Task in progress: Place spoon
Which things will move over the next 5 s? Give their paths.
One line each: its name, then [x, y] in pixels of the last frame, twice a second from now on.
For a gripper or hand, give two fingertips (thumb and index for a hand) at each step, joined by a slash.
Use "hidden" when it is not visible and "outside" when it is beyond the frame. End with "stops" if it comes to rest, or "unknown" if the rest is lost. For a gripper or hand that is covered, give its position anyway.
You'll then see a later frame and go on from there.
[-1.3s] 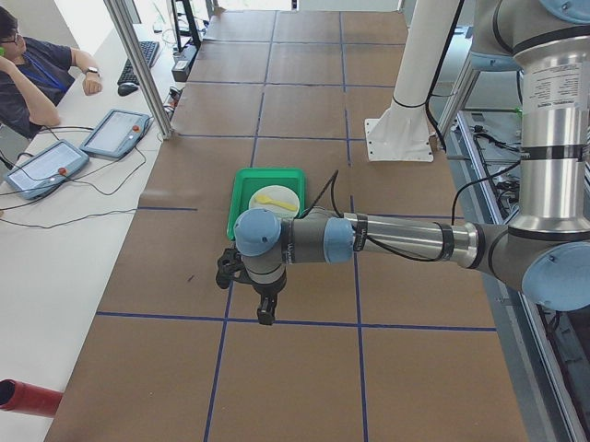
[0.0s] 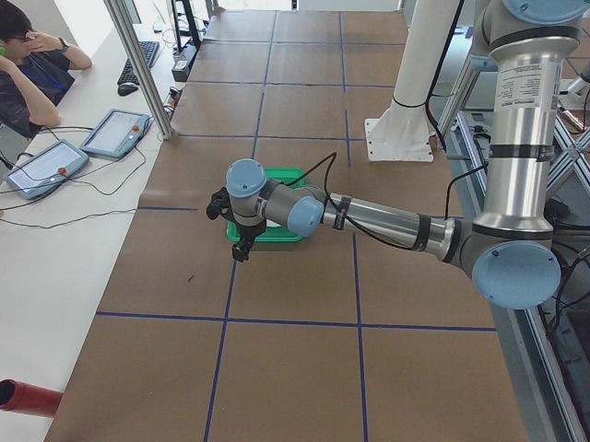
human hand on the right: [27, 43]/[25, 34] [33, 40]/[29, 31] [39, 37]/[34, 28] [44, 34]/[38, 26] stops
robot's left gripper: [245, 257]/[261, 232] [245, 218]/[258, 198] [259, 203]/[269, 185] [264, 207]/[272, 191] [267, 207]/[273, 197] [269, 207]/[274, 197] [271, 207]/[275, 198] stops

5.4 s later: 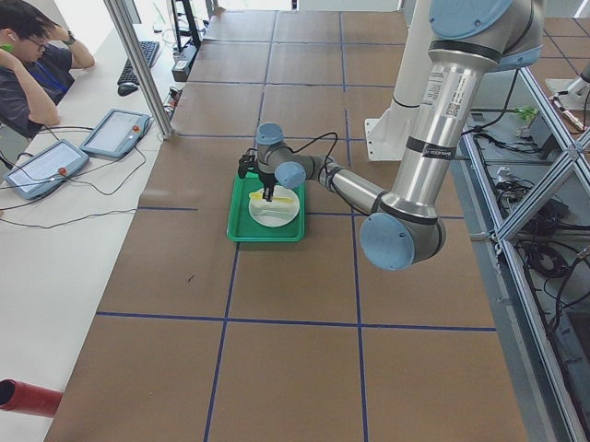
yellow plastic spoon: [269, 198] [270, 192] [271, 186] [272, 182] [272, 182] hidden hidden hidden [272, 182] stops
robot's left gripper: [270, 201]/[270, 198] [268, 186]/[268, 183] [271, 184]/[271, 181] [272, 185]/[273, 179] [268, 178]/[270, 168] [257, 183]/[261, 164] [238, 232]/[250, 210] [251, 299]/[261, 270] [261, 321]/[273, 289] [258, 320]/[271, 289] [256, 319]/[270, 288]

